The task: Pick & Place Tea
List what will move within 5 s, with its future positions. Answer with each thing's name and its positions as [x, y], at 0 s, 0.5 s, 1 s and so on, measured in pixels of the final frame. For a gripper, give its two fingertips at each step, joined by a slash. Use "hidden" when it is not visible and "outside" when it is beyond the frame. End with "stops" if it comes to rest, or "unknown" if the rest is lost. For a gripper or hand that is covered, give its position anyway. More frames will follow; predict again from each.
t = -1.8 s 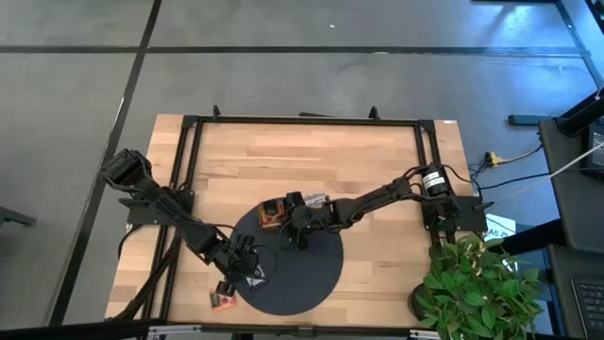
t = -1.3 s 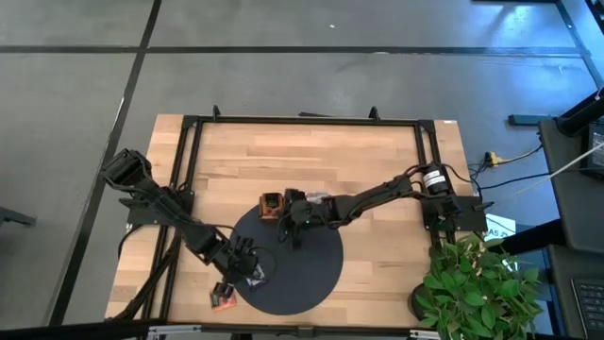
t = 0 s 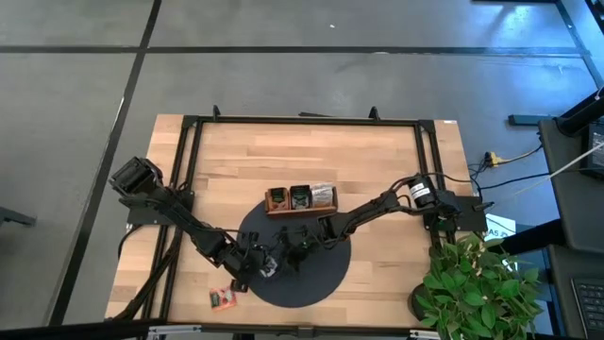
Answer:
dark green tea packet: [267, 266] [270, 262] [270, 262] [270, 252] [294, 235] [298, 228] [311, 222] [297, 225] [296, 217] stops
robot's left gripper: [260, 264]/[260, 266] [262, 260]/[262, 262] [262, 260]/[262, 262] [259, 254]/[259, 256] [262, 242]/[262, 244] [276, 231]/[276, 233] [289, 229]/[289, 231] [292, 226]/[292, 231] [292, 218]/[292, 229] [292, 216]/[292, 221] [292, 218]/[292, 219]
robot's right gripper: [276, 271]/[280, 262] [276, 271]/[281, 263] [278, 267]/[279, 264] [282, 259]/[282, 258] [305, 243]/[305, 242] [307, 232]/[307, 232] [318, 226]/[318, 226] [303, 227]/[303, 226] [302, 219]/[302, 219] [302, 217]/[302, 217] [302, 226]/[303, 217]

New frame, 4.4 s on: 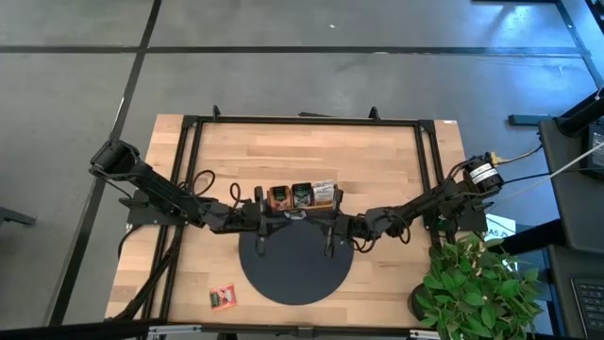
dark green tea packet: [295, 214] [295, 217] [295, 219] [294, 221] [293, 220] [298, 207] [301, 197] stops
robot's left gripper: [292, 215]/[292, 222] [292, 218]/[292, 219] [290, 224]/[290, 224] [289, 224]/[289, 224] [289, 223]/[289, 225] [286, 225]/[286, 229] [283, 232]/[283, 236] [284, 228]/[284, 233] stops
robot's right gripper: [302, 217]/[302, 217] [301, 225]/[301, 220] [316, 216]/[318, 202] [301, 224]/[300, 212] [294, 223]/[294, 220] [301, 210]/[301, 210] [305, 197]/[305, 196] [306, 201]/[306, 201] [304, 203]/[304, 203] [301, 203]/[300, 197] [298, 194]/[298, 186]

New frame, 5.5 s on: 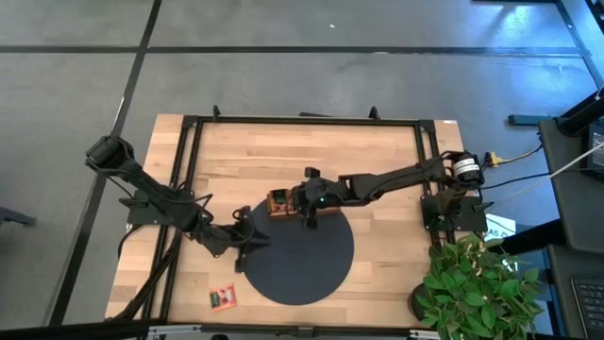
orange tea packet: [223, 297] [223, 297] [223, 297] [223, 298] [224, 298] [224, 298] [227, 293] [232, 279] [237, 264] [242, 239] [248, 199]
robot's left gripper: [272, 237]/[272, 242] [248, 277]/[247, 281] [229, 285]/[228, 290] [233, 294]/[230, 298] [242, 294]/[238, 300] [245, 289]/[237, 300] [237, 290]/[230, 297] [235, 294]/[232, 297] [238, 286]/[237, 286] [241, 230]/[241, 230] [243, 193]/[243, 193]
robot's right gripper: [290, 202]/[291, 194] [284, 218]/[284, 209] [274, 224]/[274, 215] [272, 226]/[272, 217] [271, 225]/[272, 216] [271, 225]/[272, 216] [272, 226]/[272, 217] [272, 226]/[273, 217] [272, 226]/[273, 217] [289, 213]/[292, 204] [291, 227]/[291, 217]

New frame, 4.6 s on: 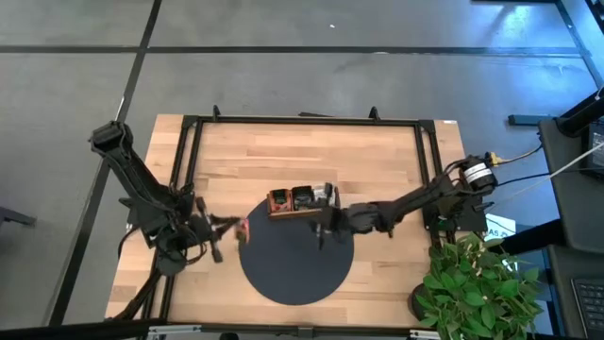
orange tea packet: [243, 230] [251, 198] [266, 192] [266, 191] [266, 190] [266, 195] [273, 217] [276, 227] [275, 228] stops
robot's left gripper: [241, 222]/[241, 222] [244, 188]/[244, 188] [260, 183]/[260, 183] [261, 178]/[261, 178] [261, 178]/[261, 178] [249, 184]/[249, 184] [259, 235]/[259, 237] [265, 224]/[266, 236] [265, 223]/[265, 237] [265, 221]/[266, 235] [270, 222]/[270, 236]
robot's right gripper: [292, 215]/[294, 205] [289, 225]/[289, 214] [275, 212]/[279, 195] [264, 202]/[272, 186] [267, 196]/[268, 193] [272, 195]/[272, 195] [278, 217]/[278, 217] [287, 229]/[287, 229] [287, 232]/[287, 232] stops

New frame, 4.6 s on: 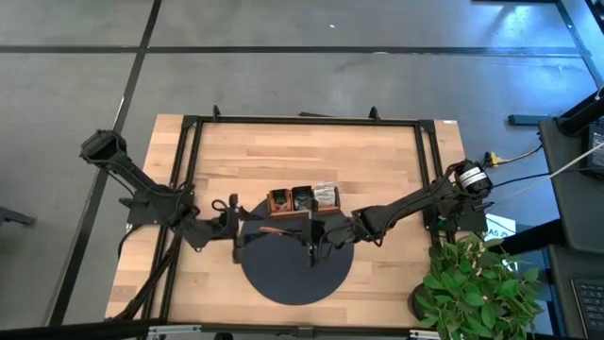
orange tea packet: [273, 230] [273, 230] [273, 230] [273, 229] [272, 226] [257, 224] [246, 213] [247, 213] [249, 214] [258, 212] [278, 206]
robot's left gripper: [266, 220]/[268, 233] [270, 223]/[270, 236] [270, 225]/[270, 234] [270, 229]/[270, 230] [268, 226]/[269, 226] [253, 225]/[253, 226] [248, 215]/[247, 216] [250, 214]/[249, 215] [249, 214]/[249, 216] [255, 215]/[254, 222] [257, 227]/[256, 235]
robot's right gripper: [282, 233]/[282, 232] [283, 232]/[283, 232] [284, 231]/[284, 230] [284, 231]/[284, 230] [286, 228]/[286, 227] [301, 231]/[301, 230] [286, 228]/[286, 216] [266, 224]/[266, 207] [265, 215]/[265, 214] [267, 212]/[267, 212] [285, 199]/[285, 199]

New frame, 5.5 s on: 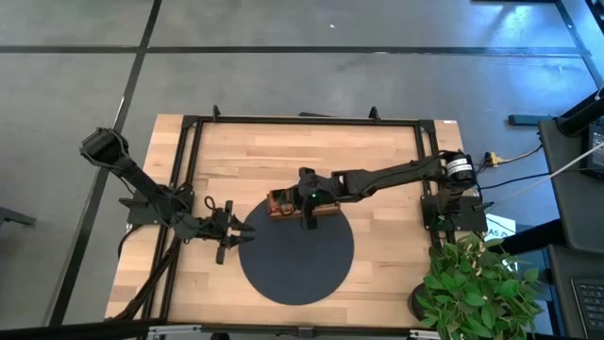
robot's left gripper: [256, 232]/[255, 239] [256, 232]/[255, 239] [256, 231]/[255, 238] [256, 229]/[255, 236] [256, 228]/[256, 235] [256, 228]/[256, 235] [256, 228]/[256, 235] [255, 228]/[255, 235] [248, 215]/[248, 223] [246, 199]/[246, 206] [242, 182]/[243, 188]
robot's right gripper: [289, 203]/[289, 203] [289, 204]/[289, 204] [286, 202]/[286, 202] [288, 203]/[287, 203] [285, 204]/[285, 204] [286, 206]/[285, 203] [283, 211]/[282, 206] [285, 205]/[285, 200] [324, 205]/[324, 199] [351, 212]/[351, 207] [363, 205]/[363, 200]

